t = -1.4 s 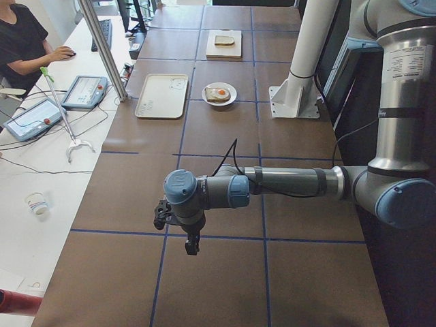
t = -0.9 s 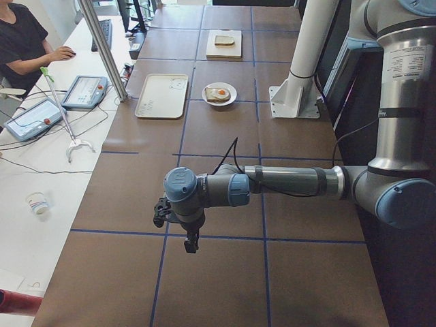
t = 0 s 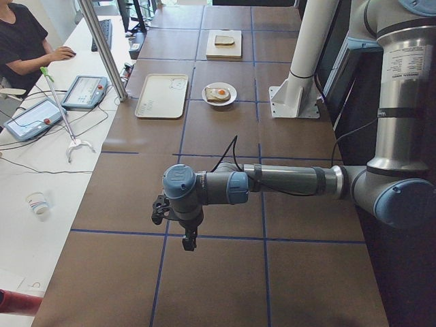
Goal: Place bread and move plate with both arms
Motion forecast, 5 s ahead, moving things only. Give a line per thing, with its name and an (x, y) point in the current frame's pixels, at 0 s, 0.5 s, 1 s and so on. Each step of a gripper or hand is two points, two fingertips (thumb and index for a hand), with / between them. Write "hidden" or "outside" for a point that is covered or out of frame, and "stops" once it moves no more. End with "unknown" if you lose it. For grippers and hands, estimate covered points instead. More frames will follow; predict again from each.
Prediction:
robot's left gripper: (194, 246)/(199, 221) (187, 240)/(193, 216) (180, 223)/(189, 201) (182, 202)/(190, 182) (182, 197)/(190, 177) stops
robot's right gripper: (214, 3)/outside (213, 2)/outside (211, 2)/outside (211, 10)/(211, 6) (216, 23)/(218, 19) (222, 32)/(224, 27) (225, 36)/(226, 31) (223, 40)/(224, 35) stops

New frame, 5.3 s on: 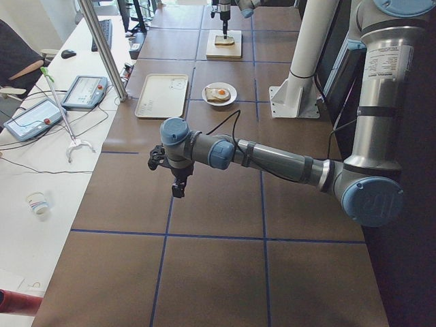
plain bread slice: (224, 40) (224, 40) (224, 40) (219, 41) (212, 42) (209, 50) (212, 68) (215, 87) (216, 90) stops
robot's right gripper: (225, 40)/(225, 36) (225, 40)/(225, 38) (225, 39)/(225, 38) (225, 36)/(225, 35) (219, 32)/(219, 32) (207, 49)/(207, 49) (210, 74)/(210, 74) (217, 84)/(217, 84) stops

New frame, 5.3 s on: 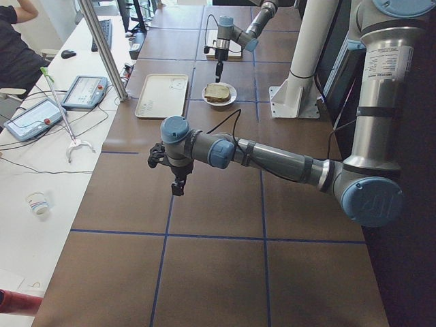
hand on the left: outside (34, 78)/(34, 83) (35, 69)/(38, 75) (35, 59)/(42, 66) (39, 62)/(45, 67) (42, 69)/(46, 73) stops
robot's left gripper: (182, 194)/(189, 174) (185, 176)/(191, 156) (192, 138)/(194, 121) (200, 119)/(200, 103) (206, 112)/(204, 96) (215, 111)/(213, 99) (218, 110)/(217, 100) (220, 109)/(218, 101) (220, 108)/(219, 102) (220, 106)/(219, 103) (220, 101)/(219, 100)
robot's right gripper: (217, 84)/(218, 83) (206, 68)/(209, 66) (193, 48)/(195, 44) (196, 36)/(194, 27) (198, 30)/(196, 22) (198, 27)/(196, 19) stops

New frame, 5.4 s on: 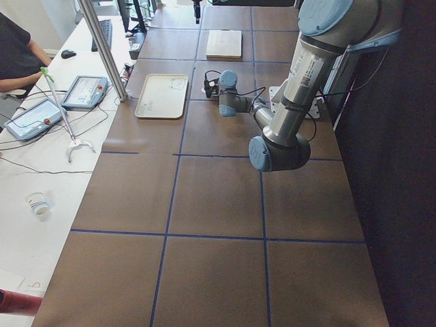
plain bread slice: (217, 84) (212, 78) (207, 72) (201, 67) (186, 70) (175, 75) (167, 81) (162, 84) stops
white round plate: (219, 87) (214, 81) (210, 75) (204, 70) (189, 72) (179, 77) (171, 83) (166, 87) stops
toast with fried egg: (217, 87) (213, 81) (208, 75) (202, 71) (186, 73) (176, 78) (168, 84) (163, 88) stops
hand on the left: (42, 69)/(46, 73) (42, 69)/(46, 73) (42, 69)/(46, 73) (42, 69)/(46, 73) (42, 69)/(46, 73) (42, 69)/(46, 73) (42, 69)/(46, 73) (42, 69)/(46, 73) (43, 68)/(47, 72) (50, 65)/(55, 67) (61, 61)/(66, 60)
robot's left gripper: (220, 94)/(220, 94) (221, 88)/(221, 87) (219, 83)/(218, 82) (208, 78)/(208, 77) (195, 79)/(195, 78) (185, 87)/(185, 86) (176, 92)/(176, 91) (176, 93)/(175, 92) (175, 94)/(172, 89) (174, 94)/(168, 82) (175, 99)/(170, 84)

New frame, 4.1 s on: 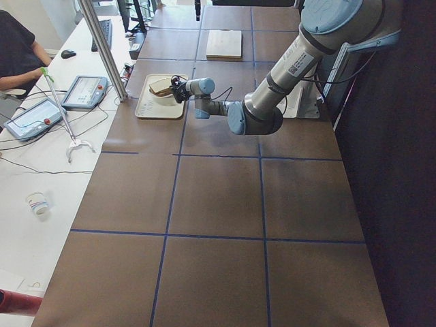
hand on the left: (43, 68)/(47, 72) (53, 64)/(58, 65) (64, 60)/(69, 58) (69, 57)/(75, 54) stops
robot's left gripper: (174, 95)/(171, 88) (175, 95)/(169, 81) (175, 103)/(171, 88) (173, 126)/(174, 112) (169, 165)/(174, 149) (175, 217)/(182, 196) (180, 237)/(187, 214) (186, 235)/(192, 212) (190, 243)/(195, 218) stops
robot's right gripper: (198, 22)/(197, 16) (198, 22)/(197, 16) (199, 22)/(198, 16) (204, 16)/(202, 9) (213, 4)/outside (217, 3)/outside (221, 6)/(220, 0) stops

